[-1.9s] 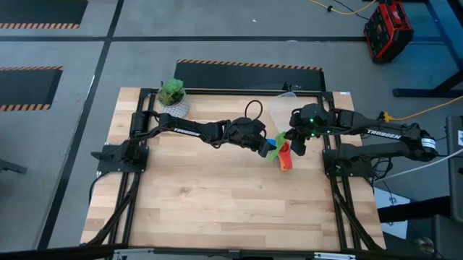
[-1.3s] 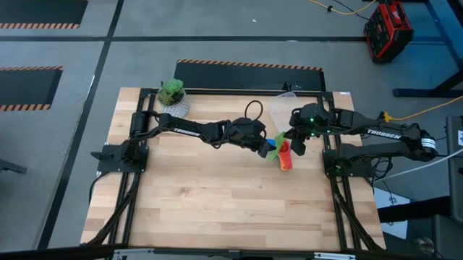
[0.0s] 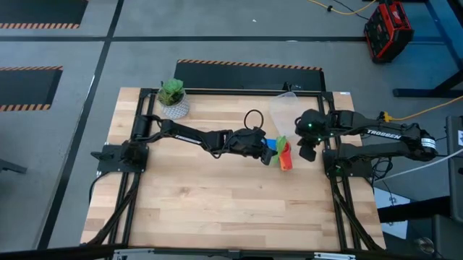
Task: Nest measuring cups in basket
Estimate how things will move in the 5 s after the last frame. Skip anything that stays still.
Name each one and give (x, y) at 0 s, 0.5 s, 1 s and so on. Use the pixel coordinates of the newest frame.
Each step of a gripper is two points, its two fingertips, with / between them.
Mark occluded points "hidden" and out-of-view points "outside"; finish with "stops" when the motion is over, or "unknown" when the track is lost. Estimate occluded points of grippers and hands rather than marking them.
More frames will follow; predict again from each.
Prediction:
robot's left gripper: (277, 152)/(277, 152) (282, 154)/(282, 154) (280, 154)/(280, 154) (279, 152)/(279, 152) (278, 152)/(280, 152) (277, 148)/(279, 149) (275, 146)/(278, 147) (275, 132)/(278, 135) (259, 121)/(263, 124) (259, 127)/(262, 130) (259, 130)/(263, 133)
robot's right gripper: (298, 145)/(298, 145) (300, 146)/(300, 145) (298, 142)/(298, 141) (296, 141)/(296, 140) (296, 141)/(296, 140) (296, 141)/(296, 140) (296, 141)/(296, 140) (298, 142)/(298, 142) (303, 155)/(303, 155) (298, 156)/(299, 155) (298, 158)/(298, 157)

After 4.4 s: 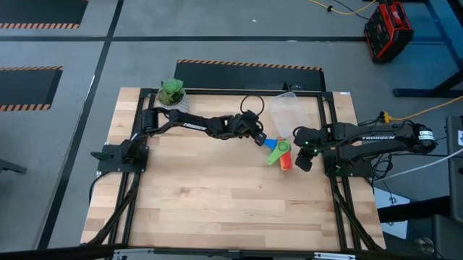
red measuring cup: (285, 153) (284, 153) (283, 154) (280, 154) (276, 153) stops
robot's left gripper: (260, 126)/(263, 129) (259, 129)/(262, 132) (261, 136)/(264, 139) (264, 149)/(267, 152) (265, 155)/(268, 158) (265, 152)/(268, 155) (265, 148)/(268, 151) (266, 147)/(270, 151) (265, 146)/(271, 151) (266, 153)/(271, 156) (265, 158)/(271, 161)
robot's right gripper: (299, 156)/(299, 155) (298, 156)/(299, 156) (292, 161)/(292, 161) (285, 160)/(286, 159) (279, 158)/(279, 158) (285, 159)/(285, 159) (290, 156)/(290, 156) stops

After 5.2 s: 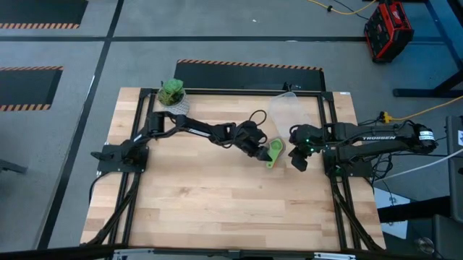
green measuring cup: (274, 152) (274, 152) (274, 152) (272, 151) (270, 150) (271, 148) (271, 147) (279, 133) (280, 109) (281, 116) (283, 119)
red measuring cup: (275, 152) (275, 152) (274, 152) (273, 152) (271, 151) (271, 149) (271, 147) (280, 134) (281, 110) (282, 117) (284, 119)
orange measuring cup: (275, 152) (275, 152) (274, 152) (273, 152) (271, 151) (271, 149) (271, 148) (281, 135) (281, 111) (282, 118) (284, 120)
blue measuring cup: (274, 152) (274, 152) (274, 152) (272, 152) (271, 151) (271, 150) (271, 148) (281, 136) (282, 113) (283, 119) (285, 122)
robot's left gripper: (266, 158)/(272, 161) (269, 160)/(275, 162) (270, 161)/(276, 162) (270, 158)/(276, 159) (271, 157)/(276, 158) (272, 157)/(275, 158) (273, 156)/(275, 156) (280, 145)/(281, 144) (283, 119)/(284, 118) (283, 125)/(284, 125) (288, 127)/(289, 126)
robot's right gripper: (289, 156)/(289, 156) (289, 154)/(289, 154) (285, 154)/(285, 154) (278, 154)/(279, 153) (278, 153)/(278, 152) (282, 150)/(282, 150) (285, 149)/(285, 149) (288, 146)/(289, 146) (289, 141)/(289, 141) stops

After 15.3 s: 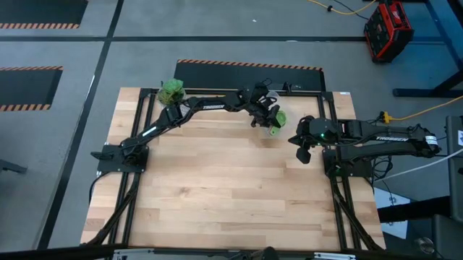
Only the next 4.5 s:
robot's right gripper: (289, 141)/(289, 141) (289, 141)/(289, 141) (288, 134)/(288, 134) (289, 118)/(291, 117) (291, 110)/(295, 107) (290, 110)/(294, 108) (289, 104)/(293, 102) (289, 107)/(293, 105) (288, 110)/(292, 107) (290, 110)/(290, 110)

